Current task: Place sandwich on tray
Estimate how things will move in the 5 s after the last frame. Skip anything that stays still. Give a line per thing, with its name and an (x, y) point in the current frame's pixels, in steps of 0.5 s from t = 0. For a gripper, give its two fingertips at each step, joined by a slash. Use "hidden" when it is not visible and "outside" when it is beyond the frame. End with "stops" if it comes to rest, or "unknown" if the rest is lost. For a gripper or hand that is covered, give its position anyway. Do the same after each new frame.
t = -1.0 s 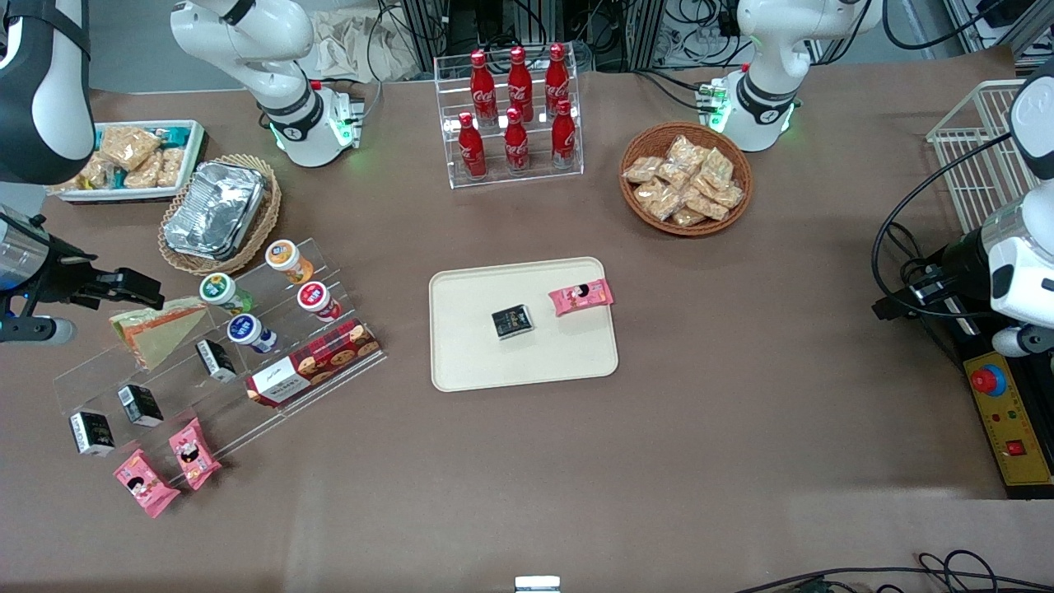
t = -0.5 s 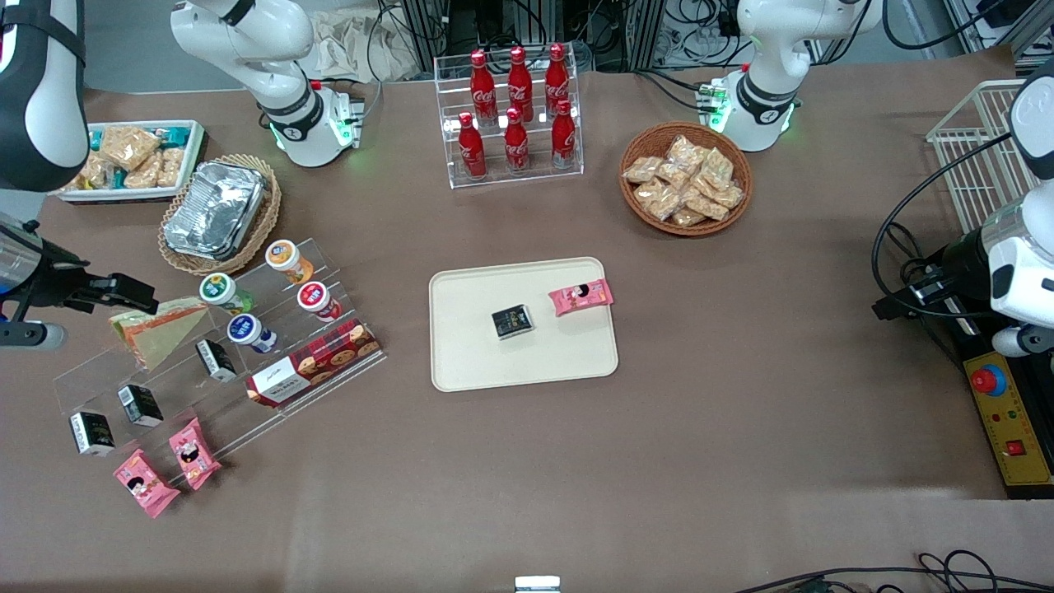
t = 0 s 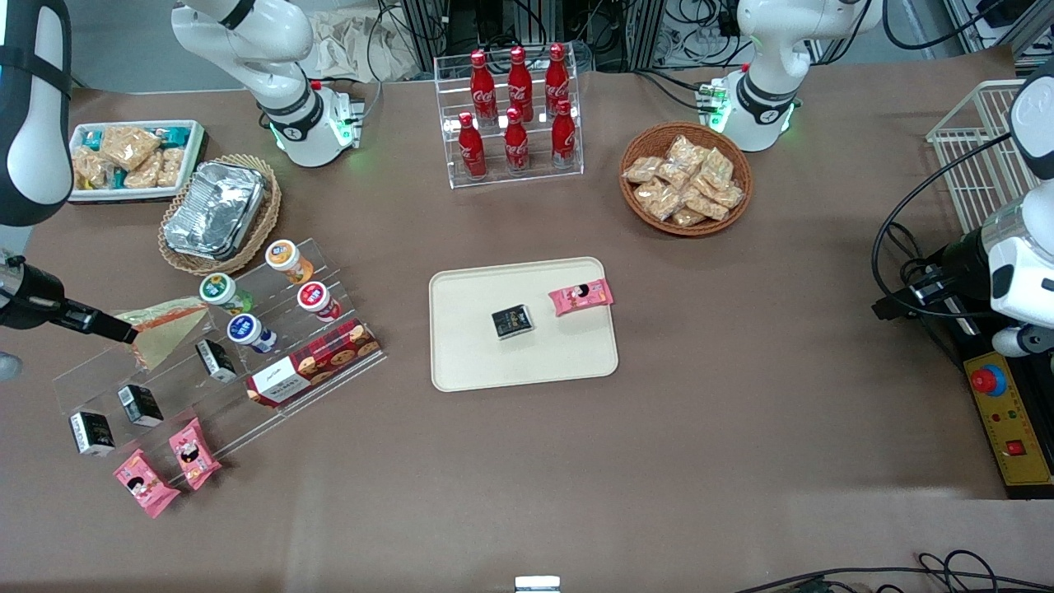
wrapped triangular sandwich: (160, 329) (160, 329) (160, 329) (160, 329) (160, 329) (160, 329) (160, 329) (157, 328) (135, 311) (162, 293) (309, 295)
gripper: (85, 321)/(135, 337) (119, 310)/(150, 347) (93, 301)/(123, 339) (98, 305)/(127, 341) (106, 317)/(135, 352) (115, 321)/(144, 355) (125, 334)/(148, 361) (133, 345)/(145, 354) (108, 329)/(115, 334) (139, 311)/(146, 316) (291, 312)/(295, 320)

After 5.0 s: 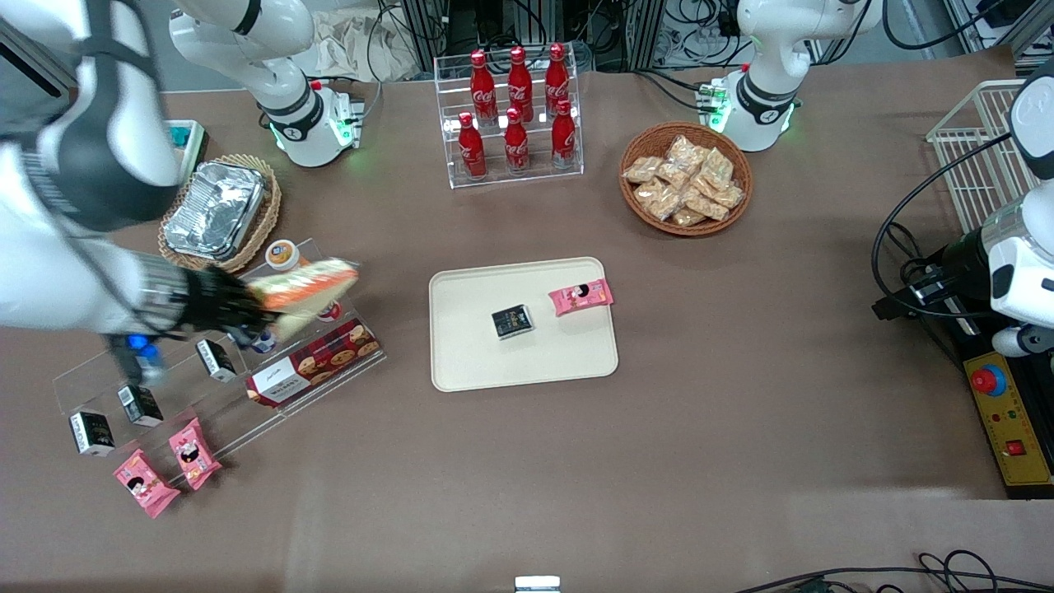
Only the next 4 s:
wrapped triangular sandwich: (303, 293) (381, 312) (460, 331) (517, 345) stops
gripper: (278, 310)/(283, 317) (436, 337)/(439, 345) (487, 346)/(489, 353) (493, 351)/(495, 357) (490, 348)/(497, 374) (481, 343)/(490, 387) (420, 310)/(446, 352) (340, 309)/(384, 332) (213, 319)/(263, 325)

